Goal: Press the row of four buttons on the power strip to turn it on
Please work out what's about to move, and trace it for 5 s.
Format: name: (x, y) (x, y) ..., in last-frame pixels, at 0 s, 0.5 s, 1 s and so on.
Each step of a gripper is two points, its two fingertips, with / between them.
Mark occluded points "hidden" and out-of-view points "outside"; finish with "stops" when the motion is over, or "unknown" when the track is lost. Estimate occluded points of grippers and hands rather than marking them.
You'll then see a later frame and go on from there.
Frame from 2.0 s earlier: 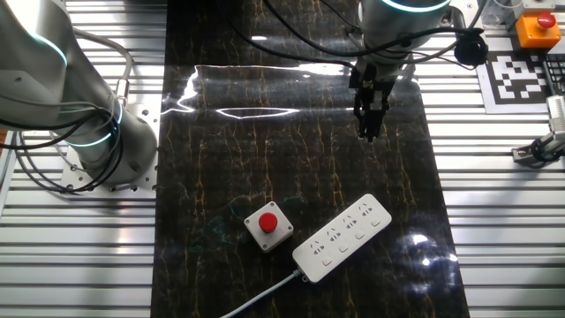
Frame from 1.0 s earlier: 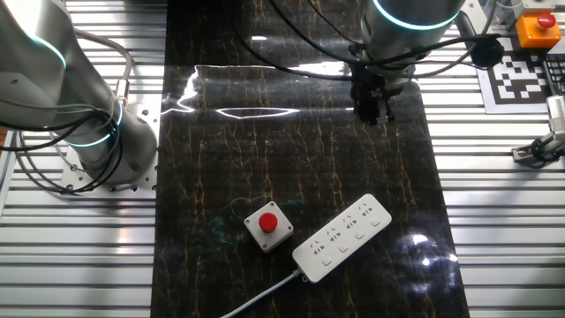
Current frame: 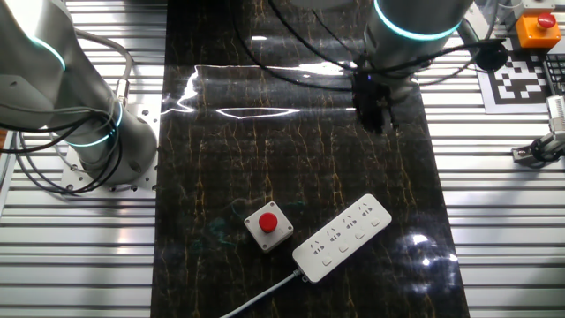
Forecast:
gripper: (362, 127)/(362, 127) (357, 160)/(363, 169) (346, 167)/(364, 193) (344, 165)/(368, 195) (348, 169)/(366, 194) (347, 169)/(366, 193) (348, 198)/(369, 223) (341, 242)/(362, 268) (331, 255)/(353, 280) (325, 261)/(346, 286) (326, 263)/(346, 287)

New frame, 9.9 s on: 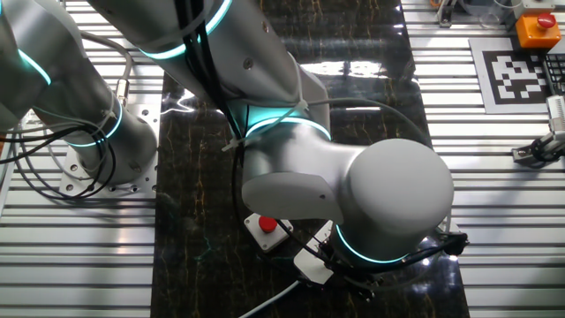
gripper: (332, 266)/(353, 289) (336, 264)/(358, 287) (347, 255)/(369, 278) (348, 252)/(370, 275) (346, 250)/(368, 273) (347, 249)/(368, 272) (346, 250)/(368, 272) (348, 250)/(369, 272) (347, 249)/(369, 271) stops

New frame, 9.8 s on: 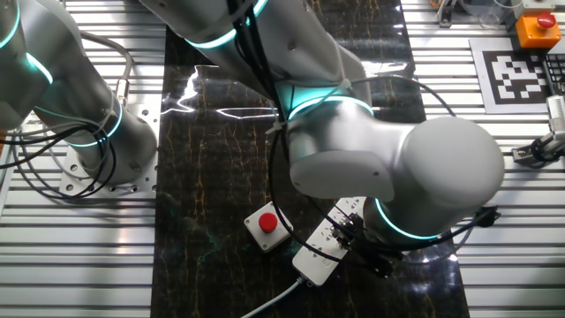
gripper: (346, 247)/(369, 268) (345, 246)/(369, 267) (344, 247)/(367, 267) (346, 243)/(370, 263) (357, 234)/(380, 254) (357, 230)/(380, 250) (356, 231)/(379, 251) (358, 224)/(382, 244) (370, 216)/(393, 237) stops

